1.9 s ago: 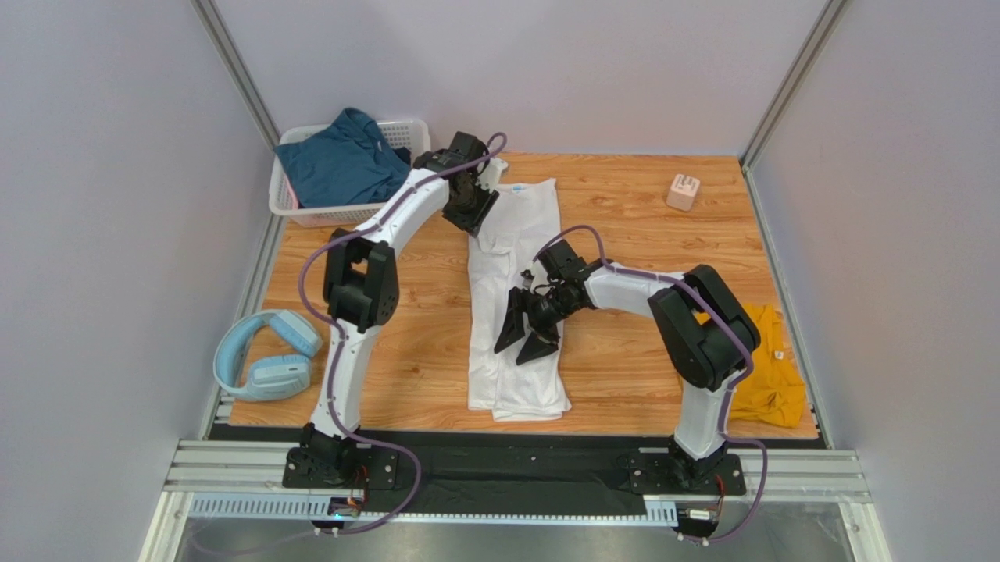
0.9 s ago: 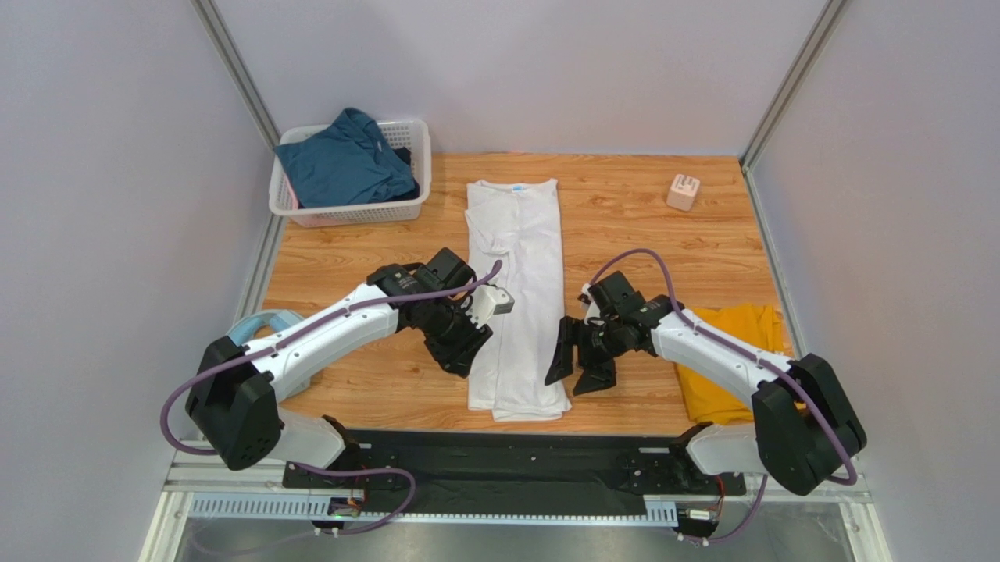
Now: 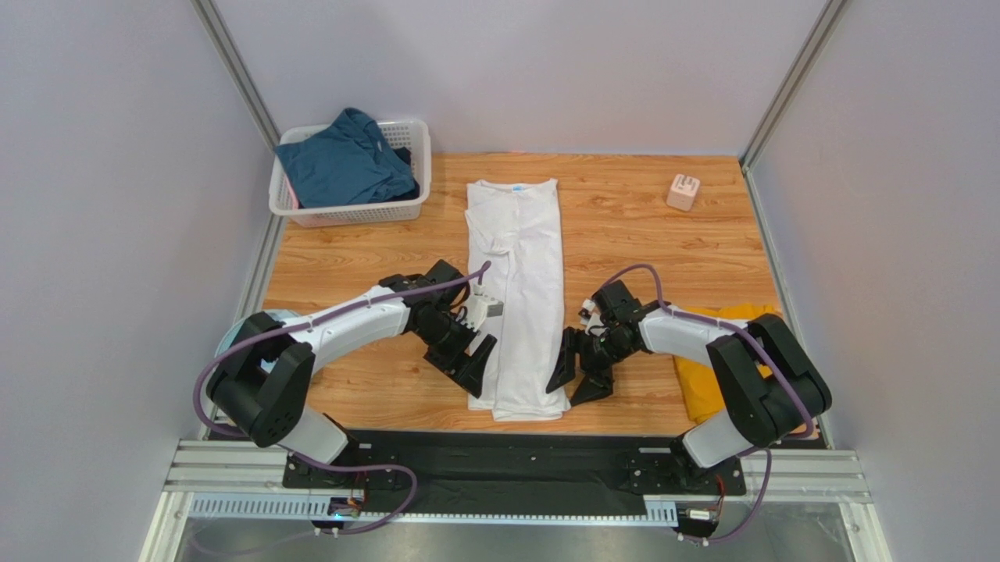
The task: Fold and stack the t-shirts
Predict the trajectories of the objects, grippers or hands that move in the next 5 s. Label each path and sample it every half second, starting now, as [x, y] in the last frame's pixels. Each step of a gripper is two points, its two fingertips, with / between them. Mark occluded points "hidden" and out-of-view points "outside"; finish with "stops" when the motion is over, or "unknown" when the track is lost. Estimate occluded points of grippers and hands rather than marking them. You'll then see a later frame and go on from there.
white t-shirt: [517, 300] [517, 300] [517, 300] [517, 300] [517, 300] [516, 311] [516, 291] [518, 276] [520, 265] [515, 257] [510, 252]
robot's left gripper: [457, 379]/[480, 395] [459, 400]/[480, 414] [469, 406]/[483, 412] [472, 402]/[474, 404] [478, 394]/[478, 394] [477, 409]/[477, 409] [480, 384]/[480, 384] [484, 337]/[484, 337] [476, 305]/[476, 305] [474, 278]/[474, 278] [467, 268]/[469, 269]
robot's right gripper: [546, 391]/[569, 402] [545, 392]/[566, 403] [541, 394]/[560, 404] [548, 403]/[550, 404] [548, 400]/[548, 400] [556, 412]/[556, 412] [541, 358]/[541, 358] [548, 341]/[548, 341] [541, 299]/[541, 299] [536, 286]/[536, 286] [529, 264]/[541, 280]

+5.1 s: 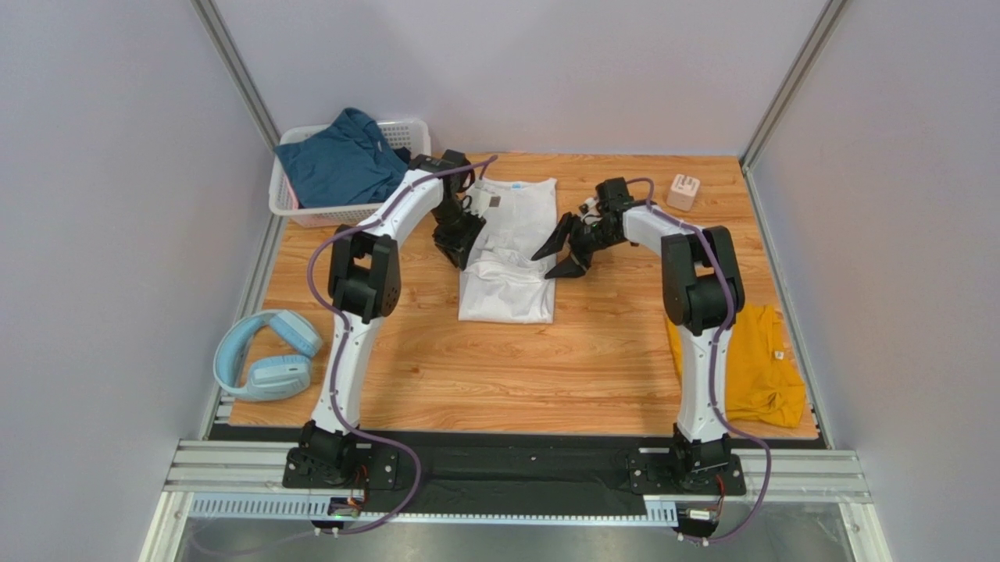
robot's left gripper: [459, 266]/[465, 269] [437, 221]/[465, 242] [447, 272]/[470, 290] [498, 298]/[515, 318] [489, 303]/[506, 324] [489, 308]/[505, 328] [472, 294]/[486, 321] [451, 301]/[473, 316] [442, 290]/[467, 303] [445, 288]/[463, 297] [459, 297]/[459, 297]
robot's right gripper: [535, 258]/[547, 274] [539, 224]/[553, 237] [482, 269]/[495, 278] [484, 260]/[493, 270] [484, 248]/[492, 260] [494, 217]/[500, 229] [533, 233]/[545, 243] [531, 296]/[544, 303] [539, 303]/[552, 310] [532, 297]/[541, 302] [534, 301]/[534, 301]

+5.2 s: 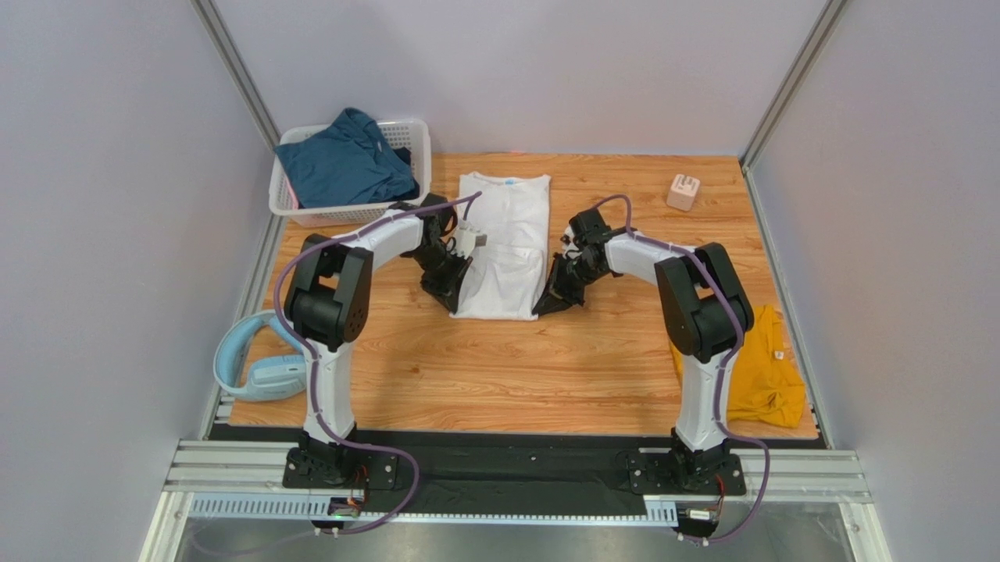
white t-shirt: [502, 247] [494, 286] [499, 309] [504, 301] [505, 290] [508, 282] [510, 280] [511, 279] [512, 274] stops
robot's left gripper: [456, 312]/[456, 312] [439, 345]/[439, 345] [440, 351]/[440, 351] [460, 291]/[460, 291] [475, 255]/[475, 255] [476, 263]/[476, 263] [453, 238]/[482, 253] [432, 219]/[461, 237] [403, 232]/[433, 243] [403, 245]/[432, 256] [401, 248]/[431, 260]
robot's right gripper: [535, 313]/[535, 313] [543, 363]/[543, 363] [547, 346]/[547, 346] [551, 316]/[551, 316] [556, 289]/[556, 289] [557, 273]/[557, 273] [564, 266]/[572, 273] [562, 232]/[573, 239] [494, 271]/[501, 277] [500, 253]/[505, 261] [477, 223]/[481, 229]

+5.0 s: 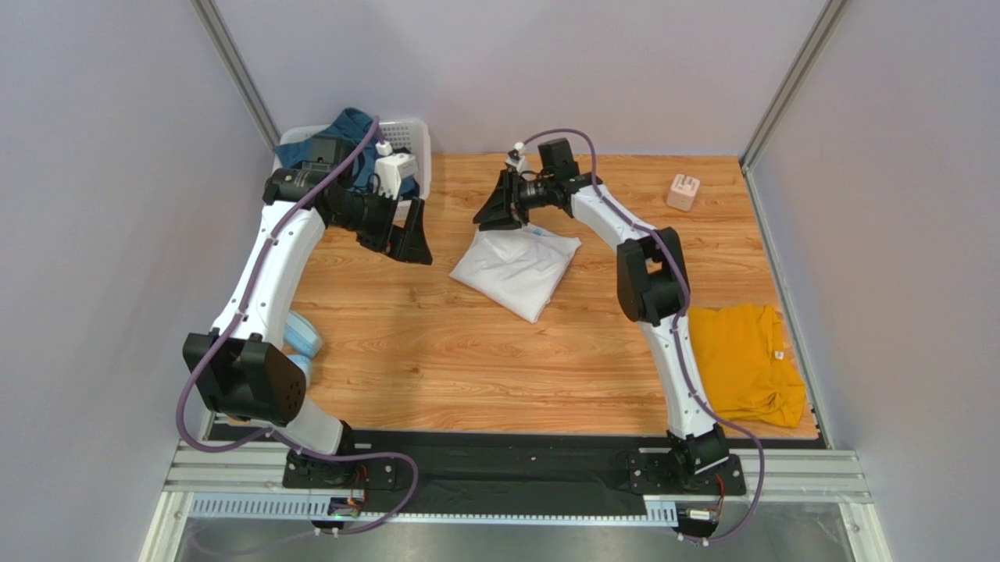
white t-shirt: [514, 267] [524, 265] [530, 264] [529, 265] [520, 269] [504, 276] [495, 275] [490, 273] [537, 286] [595, 302] [648, 318]
robot's left gripper: [402, 248]/[431, 260] [398, 251]/[427, 265] [396, 255]/[425, 270] [397, 255]/[426, 269] [398, 253]/[427, 268] [396, 252]/[425, 267] [394, 251]/[423, 268] [391, 254]/[421, 271] [390, 258]/[419, 276] stops
robot's right gripper: [477, 220]/[482, 227] [492, 231]/[496, 238] [563, 202]/[578, 221] [574, 227]/[592, 245] [540, 268]/[556, 285] [535, 292]/[539, 296] [521, 290]/[530, 299] [521, 294]/[521, 294] [528, 301]/[528, 301] [624, 316]/[624, 316] [678, 325]/[678, 325]

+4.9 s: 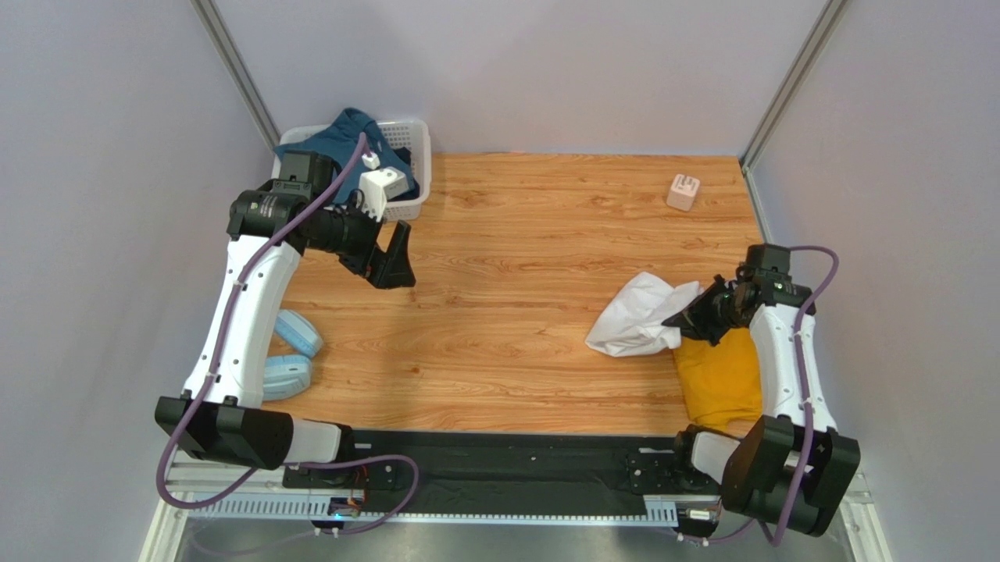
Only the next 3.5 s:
white t-shirt: [642, 317] [669, 321] [703, 329] [731, 341] [745, 344] [743, 353] stops
robot's right gripper: [666, 326]/[666, 326] [699, 320]/[699, 320] [745, 350]/[745, 350] [764, 342]/[764, 342] [790, 352]/[790, 352] [795, 359]/[798, 364] [728, 299]/[747, 340] [719, 348]/[728, 387]

